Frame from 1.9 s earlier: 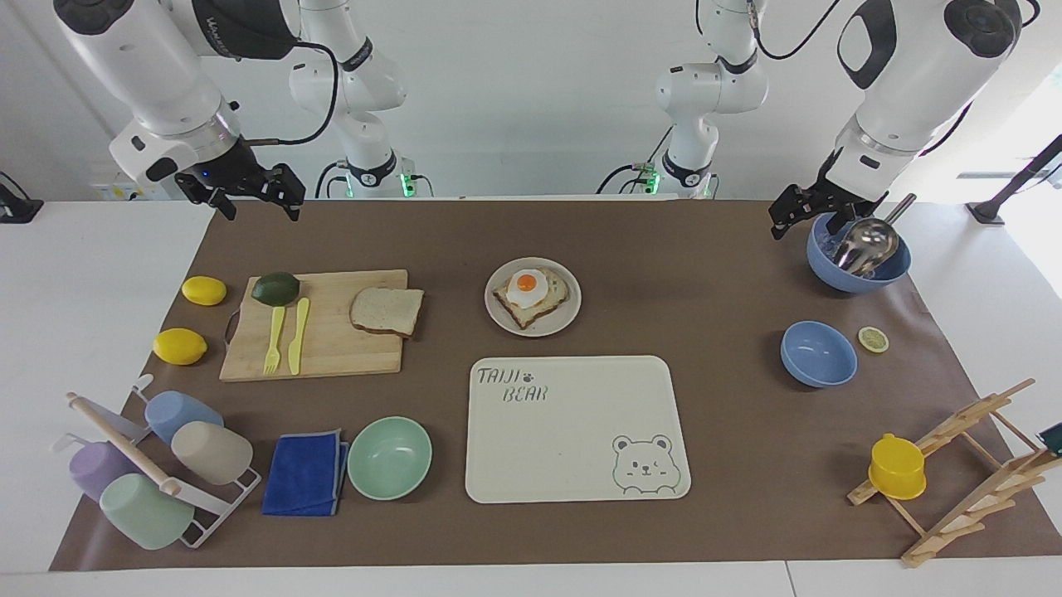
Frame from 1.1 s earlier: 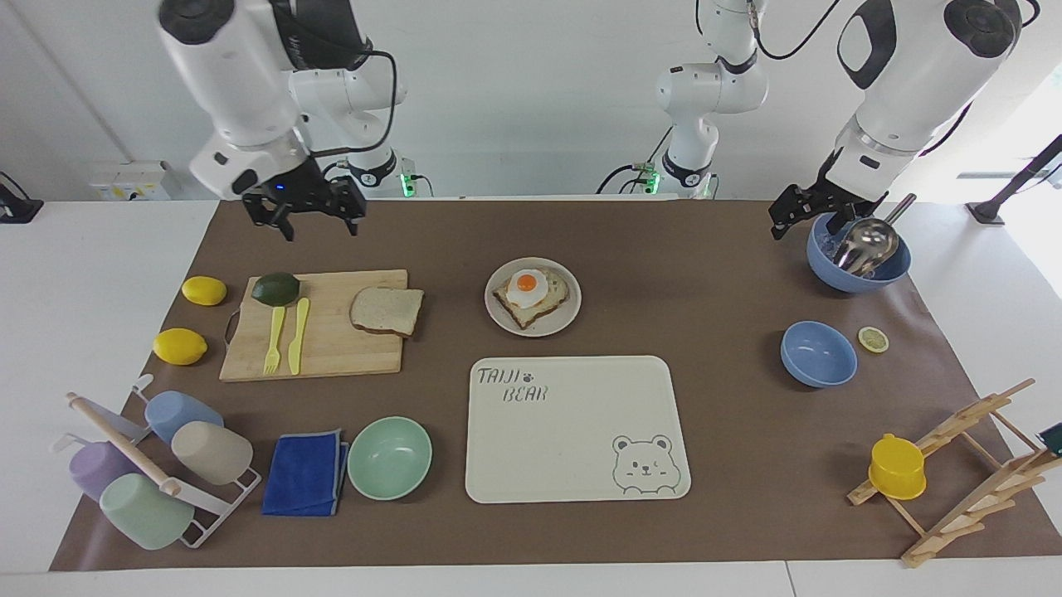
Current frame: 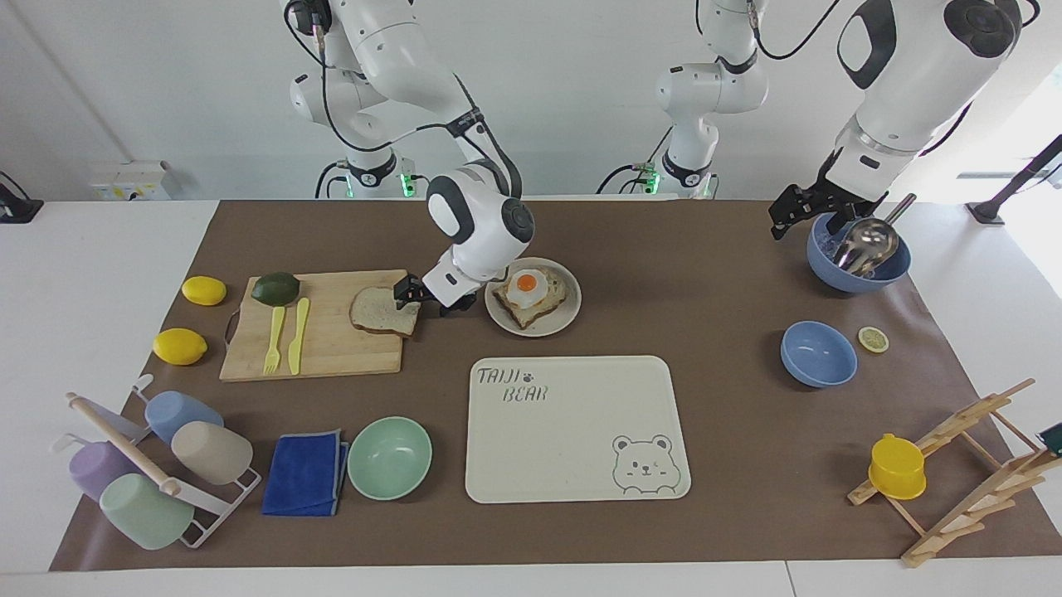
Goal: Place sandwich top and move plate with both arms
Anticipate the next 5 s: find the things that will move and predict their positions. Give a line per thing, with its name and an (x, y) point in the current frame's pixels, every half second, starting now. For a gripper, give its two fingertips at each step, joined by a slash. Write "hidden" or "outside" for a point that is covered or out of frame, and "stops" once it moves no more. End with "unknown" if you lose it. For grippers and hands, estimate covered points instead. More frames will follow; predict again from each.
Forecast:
plain bread slice: (387, 310) (383, 311) (376, 313) (398, 308) (478, 287) (531, 282) (531, 297) stops
robot's left gripper: (780, 233)/(833, 227) (780, 233)/(833, 227) (780, 233)/(833, 227) (780, 233)/(833, 227) (780, 233)/(833, 227) (780, 233)/(832, 227) (779, 233)/(831, 227) (724, 255)/(773, 248) (618, 284)/(661, 281) (576, 285)/(613, 284) (570, 287)/(593, 286)
robot's right gripper: (401, 307)/(441, 313) (390, 303)/(429, 310) (394, 306)/(412, 309) (423, 298)/(428, 299) (537, 261)/(541, 262) (552, 271)/(556, 271) (550, 275)/(579, 275) (429, 256)/(481, 266) (300, 214)/(356, 222) (271, 224)/(327, 227) (257, 224)/(314, 225)

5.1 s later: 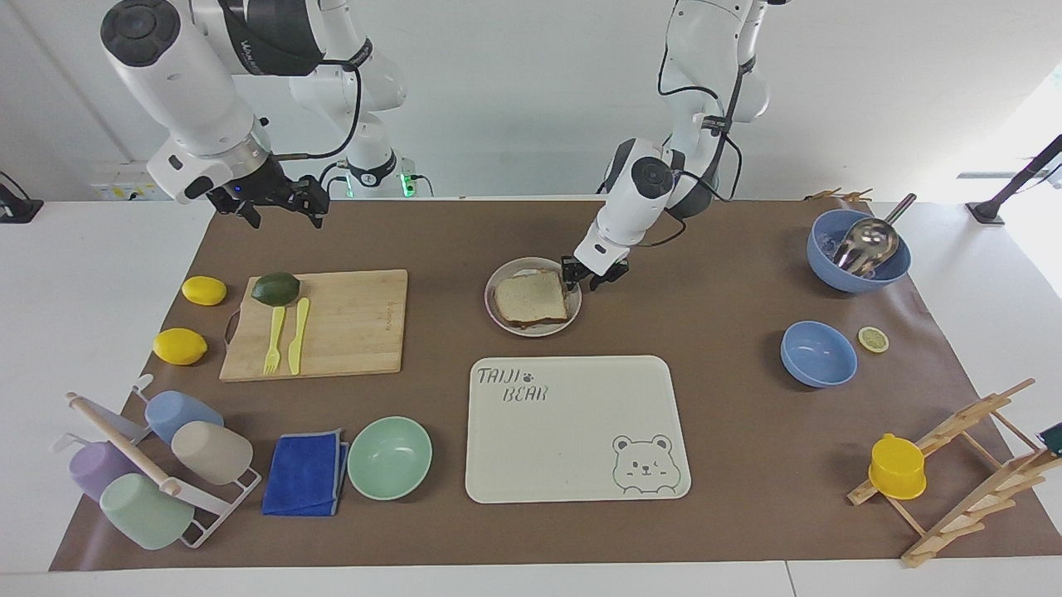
plain bread slice: (531, 297) (531, 297) (531, 297) (580, 324) (596, 375) (587, 426) stops
round white plate: (533, 297) (533, 297) (534, 295) (582, 319) (598, 367) (589, 418) (586, 427) stops
bread slice with fried egg: (531, 295) (531, 295) (533, 295) (580, 319) (595, 367) (585, 416) (583, 425) stops
robot's left gripper: (570, 288)/(592, 287) (575, 291)/(579, 290) (579, 290)/(580, 290) (638, 309)/(639, 309) (653, 385)/(654, 384) (642, 409)/(644, 408) (635, 407)/(654, 405) (716, 370)/(760, 362) (772, 259)/(826, 254) (761, 232)/(812, 227) (788, 229)/(842, 223)
robot's right gripper: (259, 223)/(317, 223) (252, 225)/(309, 226) (229, 227)/(287, 228) (229, 223)/(288, 224) (229, 223)/(288, 223) (229, 223)/(288, 223) (231, 223)/(291, 223) (232, 221)/(291, 221) (234, 216)/(292, 216) stops

